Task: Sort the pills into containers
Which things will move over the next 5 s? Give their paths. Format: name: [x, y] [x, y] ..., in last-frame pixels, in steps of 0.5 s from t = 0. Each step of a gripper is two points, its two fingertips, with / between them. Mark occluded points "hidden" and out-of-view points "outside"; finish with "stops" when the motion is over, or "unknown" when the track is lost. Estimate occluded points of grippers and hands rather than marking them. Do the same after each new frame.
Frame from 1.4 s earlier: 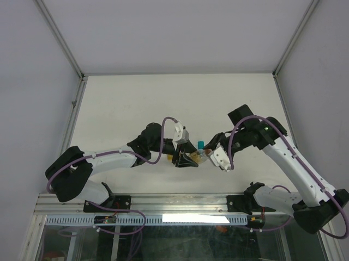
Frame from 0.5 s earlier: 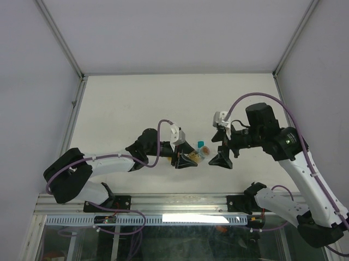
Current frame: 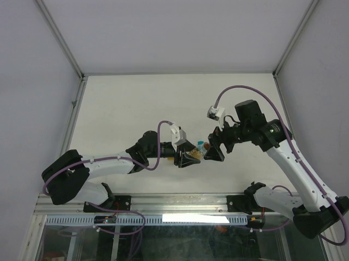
clear pill bottle: [197, 153] [196, 156] [195, 159] [194, 161] [190, 160] [189, 160] [191, 159] [197, 165] [201, 165] stops
orange-topped bottle cap: [206, 147] [207, 147] [209, 147] [210, 147] hidden hidden hidden [242, 139] stops
robot's left gripper: [199, 151]/[200, 160] [199, 150]/[200, 160] [199, 153]/[200, 163] [194, 160]/[194, 170] [189, 160]/[190, 169] [189, 160]/[190, 169] [191, 157]/[192, 167] [197, 164]/[195, 174] [201, 164]/[199, 174] stops
robot's right gripper: [204, 157]/[211, 143] [203, 152]/[207, 146] [206, 156]/[206, 148] [210, 153]/[208, 144] [235, 141]/[241, 138] [238, 140]/[247, 137] [229, 137]/[238, 124] [214, 170]/[208, 146] [209, 174]/[201, 155] [205, 172]/[199, 156] [204, 170]/[200, 158]

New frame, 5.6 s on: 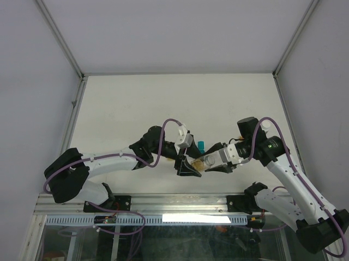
clear pill bottle: [203, 163] [203, 163] [199, 160] [189, 153] [184, 148] [185, 152] [191, 157] [195, 154] stops
robot's left gripper: [205, 161]/[202, 175] [206, 163]/[202, 175] [204, 166]/[202, 175] [193, 152]/[192, 163] [176, 132]/[178, 141] [184, 153]/[187, 161] [187, 156]/[191, 165] [188, 154]/[190, 163] [187, 153]/[189, 162] stops
robot's right gripper: [204, 170]/[199, 157] [204, 169]/[199, 157] [207, 172]/[201, 149] [216, 139]/[224, 120] [222, 125]/[234, 113] [221, 130]/[232, 118] stops

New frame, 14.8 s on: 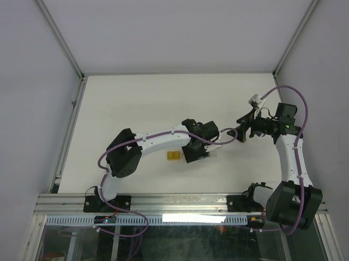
clear pill bottle: hidden hidden [193, 156] [189, 157] [186, 161] [186, 162] [187, 163] [189, 162] [192, 160] [194, 162] [194, 164]
orange-topped bottle cap: [242, 139] hidden hidden [242, 139] hidden hidden hidden [212, 139] [209, 145] [205, 154] [204, 156]
robot's left gripper: [185, 153]/[188, 162] [183, 153]/[187, 162] [185, 154]/[189, 163] [191, 152]/[194, 163] [190, 156]/[192, 168] [188, 157]/[190, 169] [190, 160]/[192, 171] [193, 163]/[194, 174] [193, 159]/[193, 169] [197, 164]/[196, 173] [196, 167]/[195, 175]
robot's right gripper: [228, 132]/[236, 121] [228, 132]/[237, 121] [227, 133]/[236, 121] [226, 143]/[233, 125] [234, 144]/[244, 132] [237, 142]/[246, 135] [240, 141]/[245, 137] [222, 134]/[225, 127] [209, 151]/[207, 142] [205, 160]/[202, 151] [204, 161]/[202, 152]

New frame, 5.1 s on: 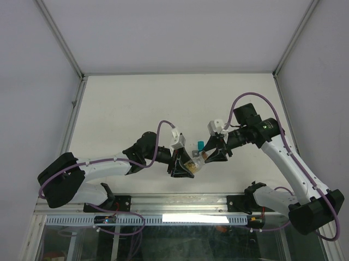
clear pill bottle: [194, 164] [194, 165] [194, 165] [194, 161] [196, 156] [198, 163] [200, 169] [200, 170] [200, 170] [200, 168] [198, 165]
orange-topped bottle cap: [204, 156] [203, 159] [203, 159] [203, 155] [204, 150] [206, 158] [208, 165] [208, 166] [208, 166] [207, 164] [206, 160]
robot's left gripper: [196, 167]/[195, 175] [195, 167]/[194, 175] [196, 168]/[194, 176] [195, 160]/[198, 169] [198, 149]/[203, 158] [201, 165]/[203, 175] [201, 171]/[201, 180] [201, 172]/[201, 181] [201, 171]/[200, 180] [201, 170]/[201, 180] [199, 161]/[201, 170]
robot's right gripper: [204, 161]/[202, 152] [204, 165]/[201, 157] [204, 166]/[201, 158] [202, 159]/[203, 153] [203, 149]/[207, 138] [215, 159]/[212, 137] [213, 175]/[204, 154] [210, 173]/[203, 157] [209, 172]/[204, 159] [208, 171]/[204, 161] [205, 161]/[204, 153]

